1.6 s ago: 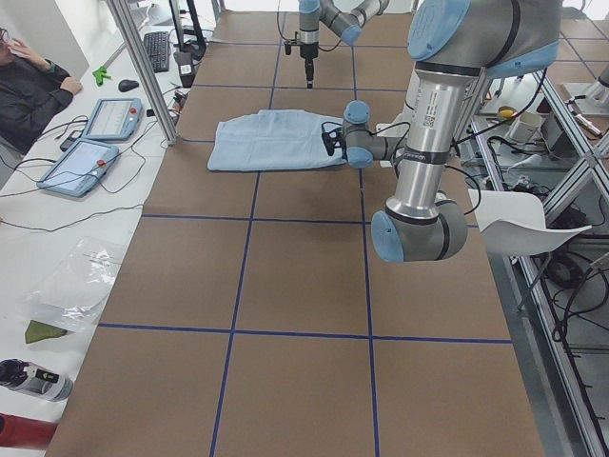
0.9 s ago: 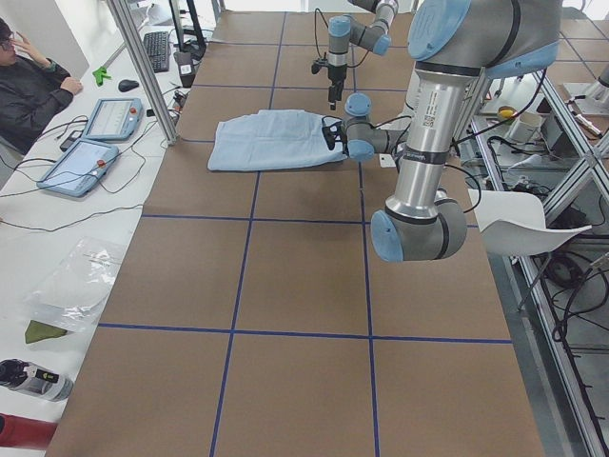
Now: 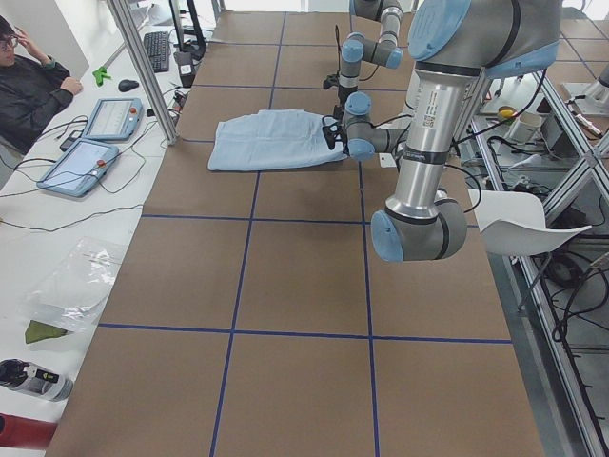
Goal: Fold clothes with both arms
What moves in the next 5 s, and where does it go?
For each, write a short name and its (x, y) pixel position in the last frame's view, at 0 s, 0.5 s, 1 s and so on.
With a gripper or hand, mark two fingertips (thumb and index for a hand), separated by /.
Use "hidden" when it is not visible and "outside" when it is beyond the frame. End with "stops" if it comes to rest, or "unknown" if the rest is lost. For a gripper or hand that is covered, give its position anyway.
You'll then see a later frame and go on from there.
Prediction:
light blue shirt: (276, 140) (276, 140) (276, 140) (276, 140) (276, 140) (276, 140) (276, 140) (276, 140) (280, 140) (288, 139) (299, 140)
robot's left gripper: (345, 152)/(345, 152) (345, 152)/(345, 152) (345, 153)/(345, 152) (345, 152)/(345, 152) (345, 152)/(345, 152) (345, 153)/(345, 152) (345, 153)/(345, 153) (345, 152)/(345, 152) (345, 149)/(345, 148) (351, 141)/(350, 141) (374, 125)/(374, 125)
robot's right gripper: (339, 126)/(349, 117) (338, 129)/(349, 119) (339, 130)/(349, 121) (341, 130)/(349, 123) (342, 131)/(349, 124) (342, 131)/(349, 125) (344, 130)/(347, 127) (345, 127)/(345, 127) (345, 125)/(345, 125) (352, 113)/(352, 113) (370, 98)/(370, 98)

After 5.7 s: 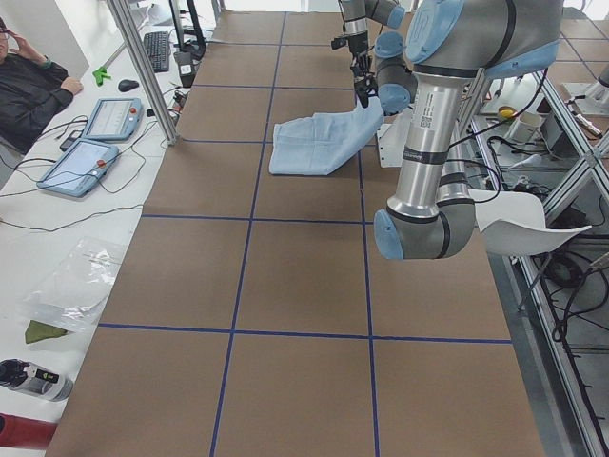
light blue shirt: (321, 141) (317, 141) (313, 142) (310, 142) stops
hand on the left: (10, 50)/(5, 31) (12, 51)/(7, 37) (13, 52)/(9, 42) (14, 53)/(10, 47) (14, 54)/(10, 48) (14, 54)/(10, 51) (14, 55)/(10, 56) stops
robot's left gripper: (386, 115)/(386, 114) (355, 119)/(355, 119) (329, 130)/(329, 129) (306, 139)/(306, 139) (292, 151)/(292, 151) (286, 154)/(286, 153) (284, 152)/(284, 152) (282, 159)/(277, 144) (273, 164)/(267, 144) (247, 177)/(247, 156) (212, 212)/(222, 190)
robot's right gripper: (365, 86)/(365, 86) (337, 89)/(337, 89) (314, 92)/(314, 92) (305, 102)/(305, 102) (296, 111)/(296, 111) (285, 116)/(285, 116) (282, 118)/(284, 117) (276, 118)/(287, 111) (270, 108)/(281, 100) (257, 69)/(263, 59) (259, 32)/(259, 21)

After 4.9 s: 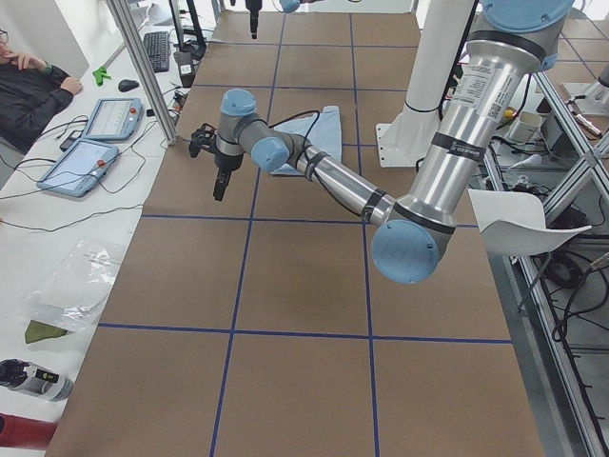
robot's left gripper: (219, 199)/(227, 178) (205, 257)/(220, 233) (208, 301)/(223, 273) (224, 332)/(237, 301) (239, 327)/(249, 296) (245, 331)/(256, 300) (252, 337)/(263, 305) (258, 339)/(268, 307) stops
robot's right gripper: (255, 40)/(256, 29) (274, 20)/(272, 11) (287, 12)/(286, 5) (293, 12)/(292, 3) (294, 12)/(293, 4) (294, 12)/(293, 4) (294, 12)/(293, 4) (294, 12)/(294, 4) (296, 9)/(296, 1) stops

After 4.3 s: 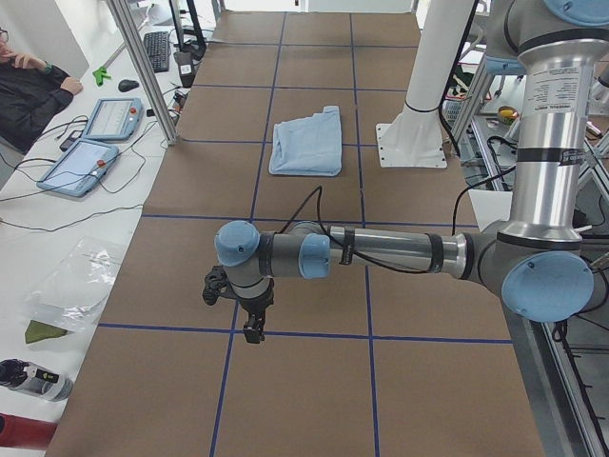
robot's left gripper: (260, 338)/(269, 305) (261, 338)/(269, 305) (260, 338)/(269, 305) (261, 338)/(270, 305) (269, 337)/(278, 304) (271, 330)/(279, 297) (271, 330)/(278, 296) (271, 331)/(278, 297) stops

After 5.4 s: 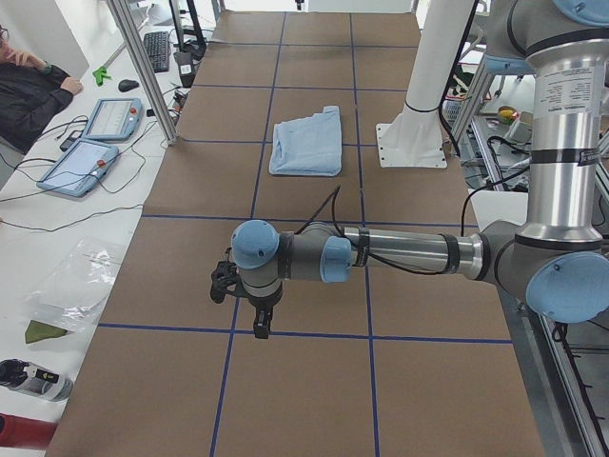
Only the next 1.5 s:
hand on the right: (76, 82)/(82, 87) (81, 80)/(86, 81) (86, 77)/(90, 76) (90, 75)/(93, 71)

